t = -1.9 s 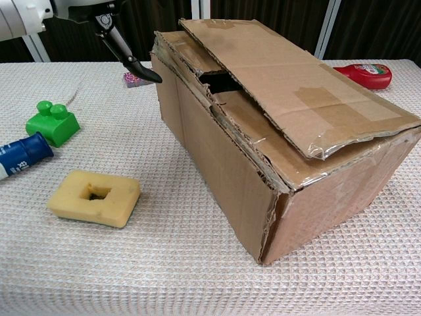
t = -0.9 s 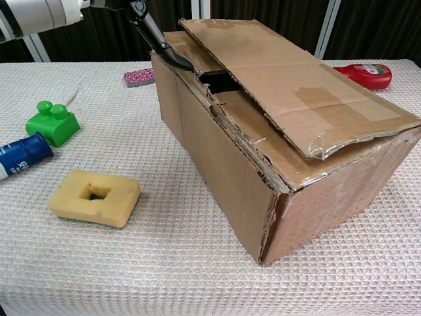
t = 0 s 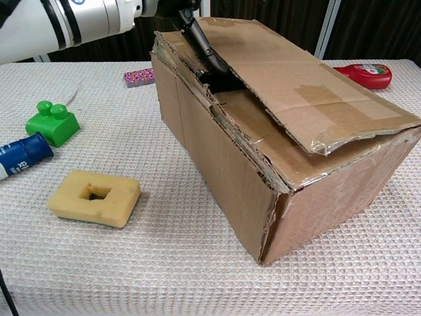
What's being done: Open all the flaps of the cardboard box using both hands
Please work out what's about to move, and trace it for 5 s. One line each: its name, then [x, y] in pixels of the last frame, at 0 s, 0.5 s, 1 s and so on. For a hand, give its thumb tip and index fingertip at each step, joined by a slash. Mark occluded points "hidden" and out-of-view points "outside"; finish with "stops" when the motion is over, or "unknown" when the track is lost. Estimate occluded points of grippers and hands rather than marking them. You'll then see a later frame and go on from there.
left robot hand: [241, 77]/[262, 1] [286, 35]/[301, 0] outside outside outside outside outside [258, 72]/[274, 2] [248, 71]/[276, 2] [237, 24]/[255, 0] outside

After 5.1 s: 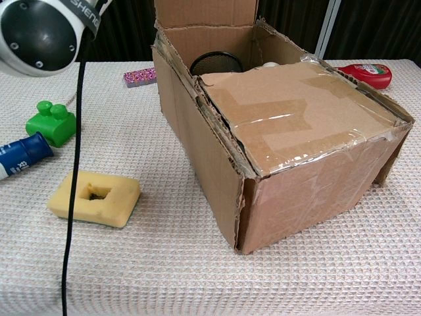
brown cardboard box: [271, 129] [271, 129] [271, 129] [271, 129] [271, 129] [271, 129] [277, 133] [287, 138] [290, 139] stops
right robot hand: outside outside outside [383, 9]/[327, 15] [349, 25]/[301, 33] [320, 56]/[280, 68] [320, 45]/[291, 68] [357, 2]/[323, 34] outside outside outside

